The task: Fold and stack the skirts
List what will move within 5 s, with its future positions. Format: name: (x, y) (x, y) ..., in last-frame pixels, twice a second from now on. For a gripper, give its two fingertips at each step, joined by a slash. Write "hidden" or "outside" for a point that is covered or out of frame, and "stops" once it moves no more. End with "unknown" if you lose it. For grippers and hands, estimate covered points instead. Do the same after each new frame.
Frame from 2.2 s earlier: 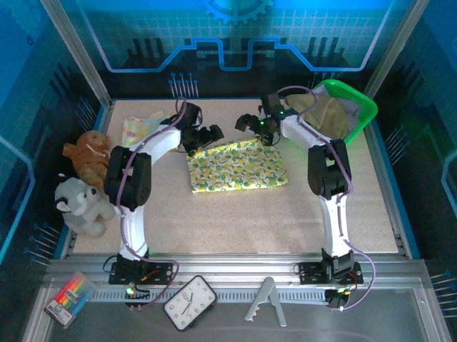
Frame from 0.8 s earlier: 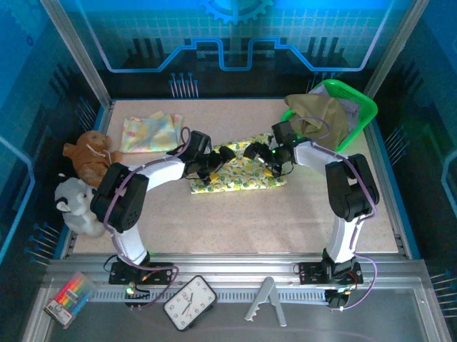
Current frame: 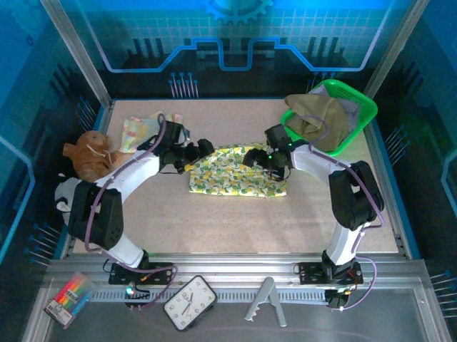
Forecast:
lemon-print skirt: (238, 170) (238, 170) (238, 170) (229, 170) (221, 169) (221, 169) (228, 169) (228, 169) (230, 169) stops
robot's left gripper: (194, 165)/(212, 153) (186, 177)/(198, 170) (196, 176)/(201, 172) (193, 173)/(194, 173) (177, 163)/(178, 163) (200, 161)/(202, 161) (225, 165)/(226, 165) (232, 166)/(235, 166) (231, 166)/(243, 166) (215, 144)/(236, 137) (225, 150)/(243, 142)
robot's right gripper: (247, 165)/(267, 175) (249, 163)/(268, 170) (250, 163)/(268, 170) (247, 165)/(265, 173) (246, 177)/(248, 178) (244, 178)/(245, 178) (244, 178)/(244, 178) (244, 177)/(244, 178) (245, 176)/(246, 177) (258, 163)/(258, 164) (234, 177)/(234, 177)

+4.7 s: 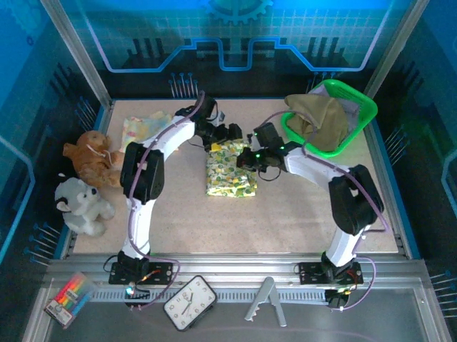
lemon-print skirt: (231, 169) (233, 168) (237, 177) (242, 191) (243, 193) (243, 186) (244, 183) (245, 178) (246, 172) (246, 168) (246, 168)
robot's left gripper: (221, 148)/(239, 140) (223, 153)/(239, 142) (224, 185)/(238, 171) (214, 160)/(234, 157) (223, 170)/(234, 173) (225, 180)/(225, 180) (221, 176)/(223, 176) (220, 174)/(221, 174) (218, 157)/(220, 156) (198, 160)/(217, 156) (207, 174)/(226, 166)
robot's right gripper: (237, 165)/(238, 165) (238, 182)/(239, 182) (256, 164)/(258, 164) (262, 162)/(276, 165) (256, 189)/(271, 195) (259, 180)/(260, 180) (251, 164)/(263, 163) (256, 163)/(256, 162) (260, 154)/(261, 154) (262, 153)/(272, 154) (260, 159)/(260, 159)

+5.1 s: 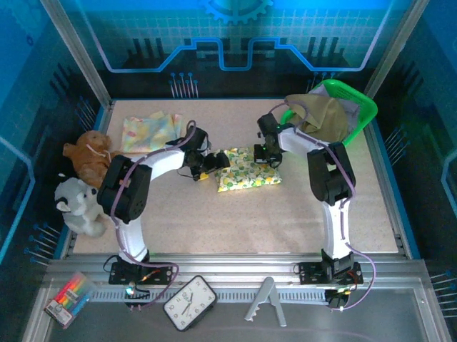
lemon-print skirt: (246, 168) (246, 168) (234, 165) (207, 152) (176, 135) (171, 125) (165, 117) (156, 124) (149, 130) stops
robot's left gripper: (208, 176)/(227, 168) (216, 174)/(225, 170) (216, 165)/(216, 165) (183, 135)/(183, 135) (160, 119)/(160, 119) (156, 113)/(156, 113) (152, 106)/(152, 106) (136, 117)/(136, 117) (112, 124)/(133, 116) (155, 122)/(169, 106) (164, 146)/(180, 130)
robot's right gripper: (260, 162)/(261, 162) (259, 162)/(259, 162) (255, 164)/(257, 164) (247, 145)/(267, 151) (247, 144)/(268, 152) (247, 144)/(267, 152) (247, 144)/(268, 152) (249, 145)/(269, 153) (256, 148)/(278, 155) (290, 127)/(313, 136) (305, 114)/(328, 116)

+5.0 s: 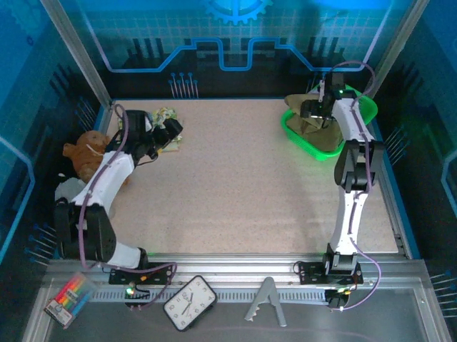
khaki skirt: (318, 120) (318, 120) (305, 93) (243, 112) (236, 166) (244, 162) (245, 162) (245, 162) (243, 164) (236, 175) (224, 175)
robot's left gripper: (163, 145)/(179, 130) (155, 153)/(171, 137) (170, 144)/(187, 131) (174, 140)/(193, 130) (168, 144)/(188, 133) (175, 170)/(196, 157) (199, 178)/(219, 168) (237, 148)/(246, 152) (242, 154)/(242, 154) (204, 149)/(204, 149) (183, 146)/(183, 146)
robot's right gripper: (305, 114)/(328, 116) (323, 112)/(324, 112) (316, 59)/(317, 58) (252, 80)/(253, 80) (270, 130)/(284, 135) (270, 144)/(294, 143) (276, 161)/(298, 166) (281, 160)/(303, 167) (283, 162)/(305, 168) (285, 166)/(302, 168) (274, 165)/(284, 159)

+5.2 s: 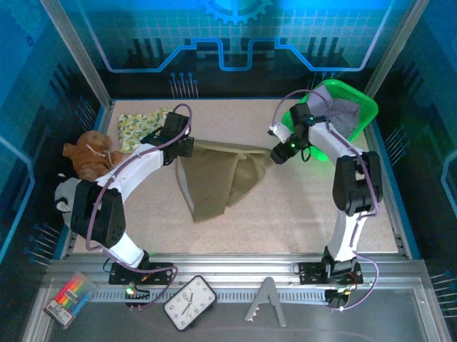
khaki skirt: (220, 175) (219, 171) (223, 147) (223, 134) (212, 163) (216, 173) (225, 176) (233, 179) (233, 169) (233, 163) (233, 161)
robot's left gripper: (182, 144)/(182, 144) (181, 144)/(181, 144) (160, 117)/(160, 117) (137, 80)/(138, 80) (145, 97)/(145, 97) (173, 112)/(196, 113) (195, 139)/(217, 133) (211, 148)/(230, 140) (213, 145)/(232, 135) (218, 131)/(235, 121) (209, 119)/(227, 108)
robot's right gripper: (274, 159)/(283, 150) (267, 161)/(269, 154) (271, 118)/(272, 118) (283, 108)/(283, 107) (281, 140)/(281, 138) (262, 136)/(279, 125) (264, 148)/(287, 147) (255, 172)/(275, 178) (248, 185)/(268, 192) (248, 171)/(268, 178) (269, 173)/(293, 178)

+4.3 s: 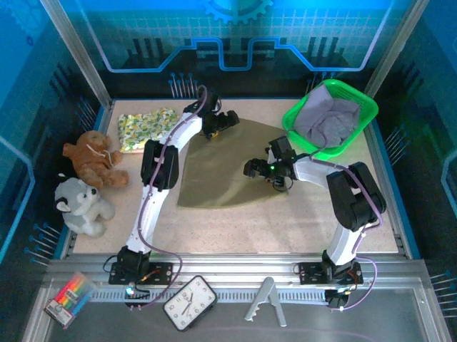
robot's left gripper: (217, 134)/(235, 124) (215, 129)/(233, 118) (187, 149)/(207, 138) (169, 217)/(182, 205) (176, 210)/(185, 200) (180, 206)/(187, 196) (182, 200)/(187, 194) (179, 193)/(180, 193) (179, 198)/(179, 198) stops
robot's right gripper: (247, 173)/(266, 180) (260, 172)/(281, 178) (285, 180)/(308, 189) (285, 180)/(306, 191) (282, 176)/(304, 186) (282, 176)/(303, 186) (281, 176)/(301, 186) (280, 186)/(291, 194) (284, 192)/(288, 195) (280, 192)/(285, 196) (278, 191)/(283, 195)

